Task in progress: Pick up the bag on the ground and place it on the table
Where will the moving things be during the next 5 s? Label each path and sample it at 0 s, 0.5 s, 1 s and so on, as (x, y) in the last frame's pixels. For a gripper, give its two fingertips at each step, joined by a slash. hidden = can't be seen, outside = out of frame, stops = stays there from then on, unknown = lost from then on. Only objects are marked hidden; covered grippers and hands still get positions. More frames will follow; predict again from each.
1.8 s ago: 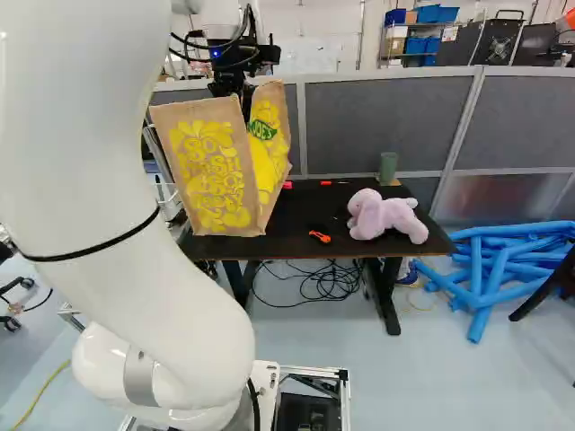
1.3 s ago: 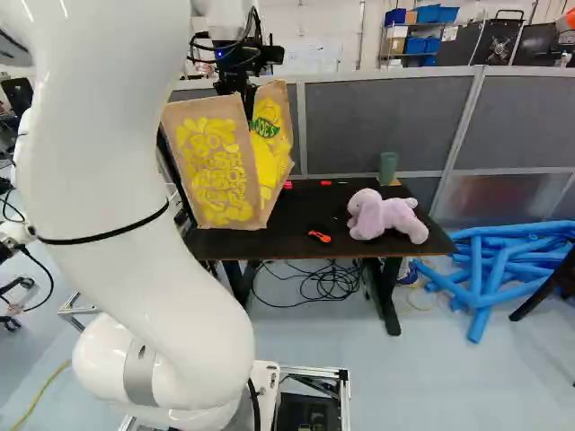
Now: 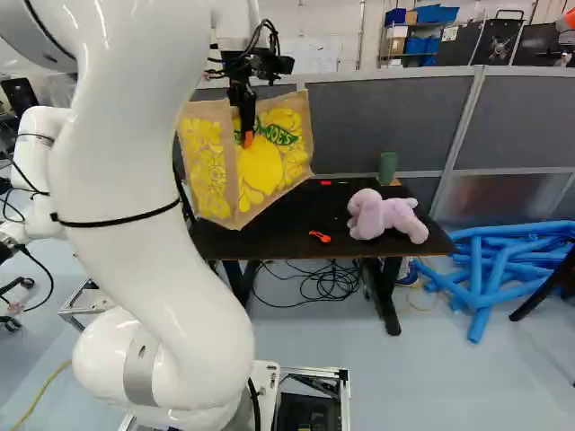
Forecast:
brown tote bag with yellow lemon print: (243, 158) (253, 166) (257, 174) (260, 182) (262, 188) (264, 193) stops
black gripper with orange fingertips: (244, 145)/(247, 147) (253, 154)/(256, 155) (257, 162)/(259, 164) (259, 170)/(262, 172) (262, 177)/(265, 179) (265, 183)/(268, 185) (267, 189)/(270, 191) (269, 194)/(272, 196) (262, 186)/(280, 196) (259, 180)/(282, 192) (259, 176)/(282, 188)

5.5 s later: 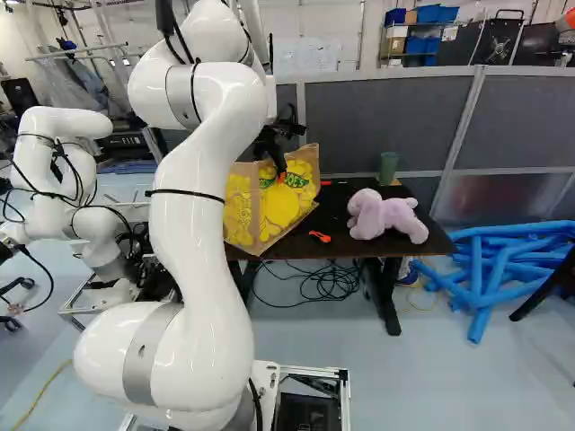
brown tote bag with yellow lemon print: (265, 196) (265, 196) (265, 196) (265, 196) (265, 196) (265, 195) (267, 191) (272, 183) (277, 175) (281, 167) (283, 163)
black gripper with orange fingertips: (259, 171)/(281, 183) (258, 163)/(280, 175) (257, 156)/(279, 167) (255, 148)/(277, 160) (253, 140)/(275, 152) stops

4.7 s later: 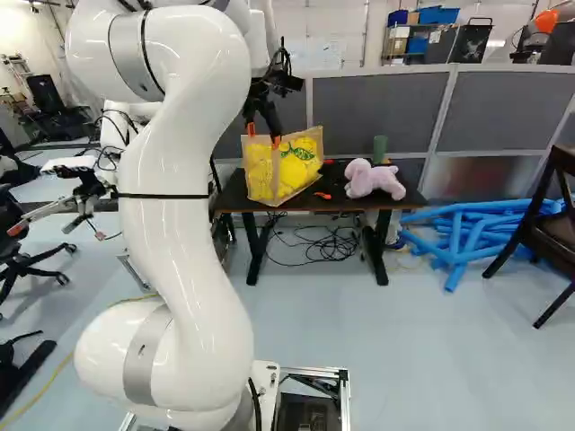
black gripper with orange fingertips: (252, 137)/(275, 150) (252, 137)/(275, 150) (252, 137)/(275, 150) (252, 139)/(277, 151) (253, 141)/(280, 154) (253, 146)/(282, 159) (254, 153)/(284, 167) (255, 163)/(288, 175) (257, 175)/(291, 184) (258, 186)/(291, 192) (256, 196)/(289, 199)

